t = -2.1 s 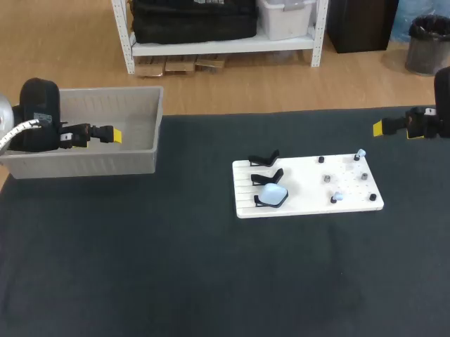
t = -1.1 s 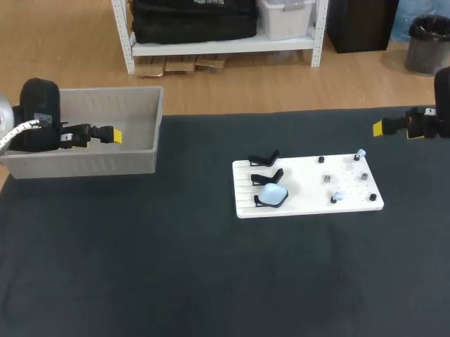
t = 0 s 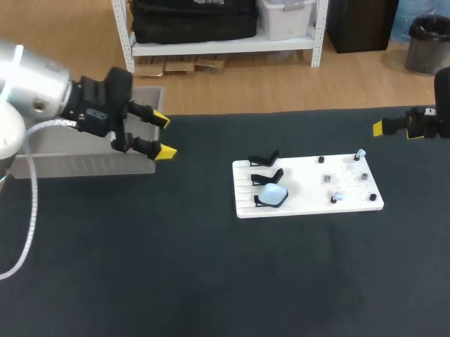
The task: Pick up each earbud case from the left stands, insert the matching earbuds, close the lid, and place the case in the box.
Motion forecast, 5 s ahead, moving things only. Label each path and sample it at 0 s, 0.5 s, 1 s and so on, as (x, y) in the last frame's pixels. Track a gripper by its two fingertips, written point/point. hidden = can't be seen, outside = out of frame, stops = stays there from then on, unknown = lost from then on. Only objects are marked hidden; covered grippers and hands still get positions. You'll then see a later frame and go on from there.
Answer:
light blue earbud case: (273, 194) (273, 194) (273, 194) (273, 194) (273, 194) (273, 194) (273, 194) (273, 189) (272, 183) (267, 168) (265, 159)
robot's left gripper: (165, 124)/(172, 151) (207, 134)/(206, 165) (231, 158)/(230, 187) (249, 177)/(250, 196) (258, 184)/(258, 203) (265, 187)/(265, 202) (268, 187)/(269, 200) (270, 188)/(271, 200) (270, 187)/(271, 195) (266, 158)/(266, 167) (264, 158)/(264, 168)

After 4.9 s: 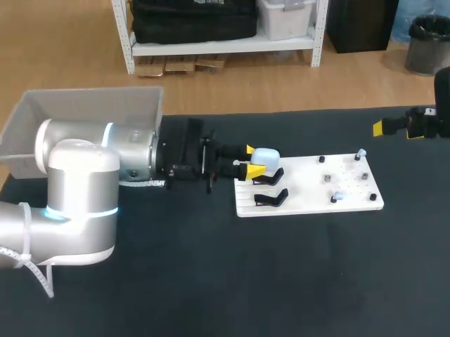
light blue earbud case: (265, 159) (266, 159) (272, 166) (278, 168) (280, 170) stops
robot's left gripper: (264, 158)/(264, 168) (264, 158)/(265, 168) (272, 165)/(272, 174) (279, 167)/(280, 175) (281, 171)/(281, 179) stops
robot's right gripper: (376, 133)/(408, 136) (376, 133)/(408, 136) (369, 148)/(399, 149) (353, 169)/(383, 168) (330, 185)/(361, 182) (306, 189)/(337, 184) (290, 186)/(320, 181) (285, 182)/(315, 178) (285, 180)/(315, 177) (287, 176)/(317, 173) (288, 160)/(319, 156)

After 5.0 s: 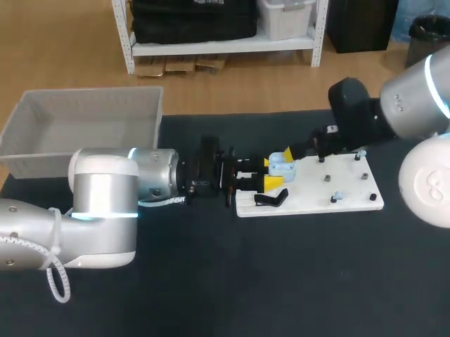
robot's right gripper: (288, 160)/(319, 156) (328, 140)/(361, 130) (343, 151)/(377, 136) (352, 154)/(372, 144) (358, 157)/(373, 150) (360, 159)/(374, 153) (360, 160)/(372, 154) (360, 160)/(370, 155) (362, 158)/(367, 156) (365, 148)/(371, 146) (367, 145)/(374, 143)

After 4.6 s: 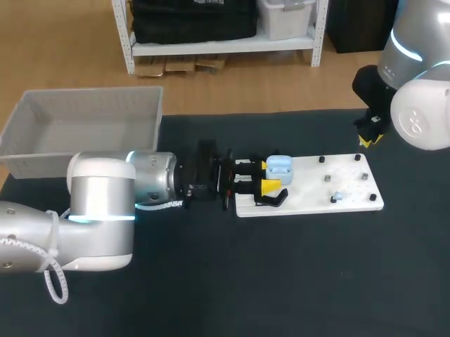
light blue earbud: (364, 143) (359, 151) (355, 159) (346, 163) (335, 165) (324, 166) (318, 163) (300, 161) (290, 164) stops
robot's right gripper: (366, 145)/(372, 142) (364, 145)/(372, 144) (349, 163)/(357, 162) (344, 164)/(352, 164) (332, 169)/(341, 171) (321, 170)/(330, 172) (314, 165)/(323, 169) (299, 163)/(307, 167) (291, 166)/(299, 169) stops

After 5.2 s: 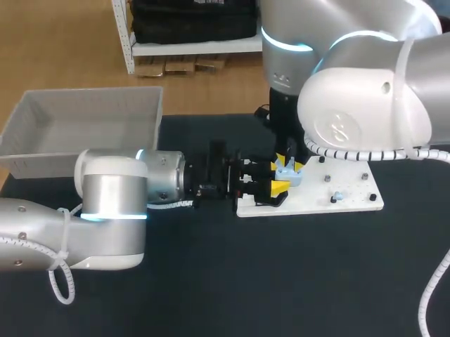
robot's right gripper: (290, 167)/(298, 170) (290, 167)/(298, 170) (290, 168)/(297, 171) (291, 168)/(298, 171) (292, 168)/(300, 171) (292, 167)/(299, 171) (293, 169)/(300, 172) (293, 170)/(300, 173) (293, 171)/(300, 174) (287, 169)/(302, 176) (310, 162)/(322, 166)

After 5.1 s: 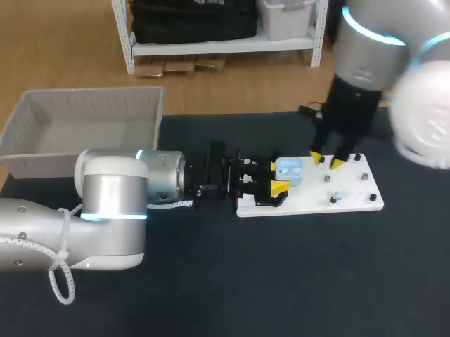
light blue earbud: (337, 197) (337, 197) (337, 197) (337, 197) (337, 197) (337, 197) (337, 197) (339, 191) (340, 179) (333, 161) (321, 156)
robot's right gripper: (320, 164)/(332, 168) (344, 183)/(358, 189) (336, 192)/(351, 198) (335, 193)/(351, 199) (335, 197)/(348, 202) (335, 199)/(346, 203) (336, 199)/(343, 202) (336, 196)/(343, 198) (339, 186)/(347, 188) (331, 161)/(339, 163) (314, 158)/(323, 159)

